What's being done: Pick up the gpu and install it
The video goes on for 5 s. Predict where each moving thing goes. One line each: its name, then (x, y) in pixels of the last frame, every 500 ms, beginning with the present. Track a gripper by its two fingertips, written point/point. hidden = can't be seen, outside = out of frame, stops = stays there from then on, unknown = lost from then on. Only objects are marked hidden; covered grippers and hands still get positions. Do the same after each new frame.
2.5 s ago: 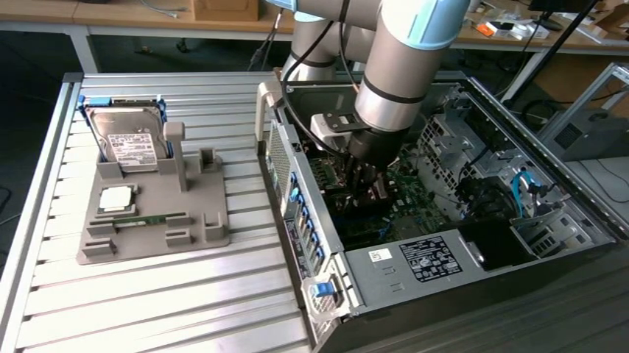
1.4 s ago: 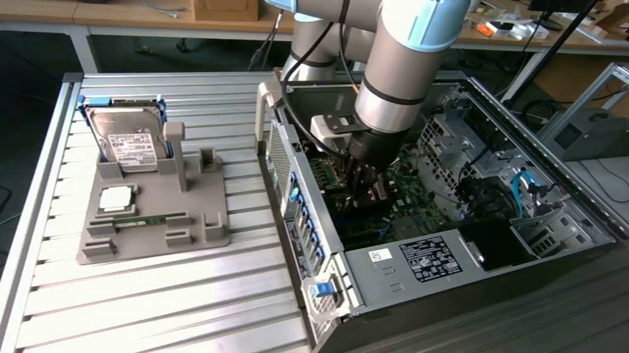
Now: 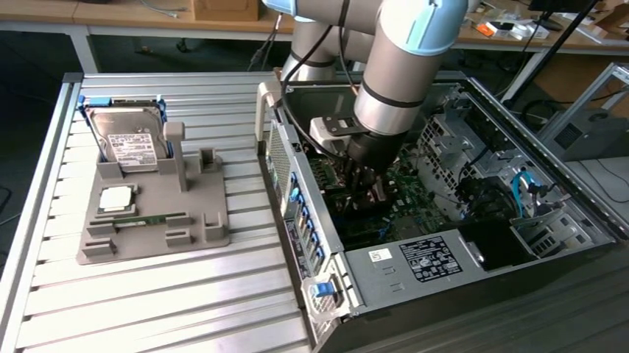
gripper: (345, 202)/(349, 210) (344, 198)/(351, 213) (347, 182)/(353, 194) (356, 187)/(357, 188) (369, 186)/(369, 187) (379, 186)/(379, 187) (388, 186)/(388, 187) (389, 186)/(389, 187) (389, 186)/(389, 187) (374, 189)/(374, 189) (357, 191)/(358, 192)

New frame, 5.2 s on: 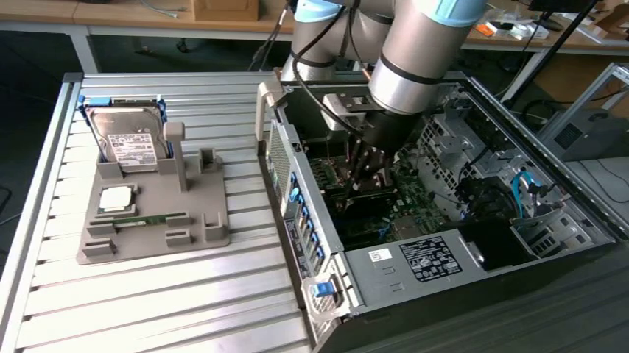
gripper: (350, 193)/(350, 193) (344, 195)/(345, 195) (340, 196)/(340, 196) (339, 198)/(340, 198) stops

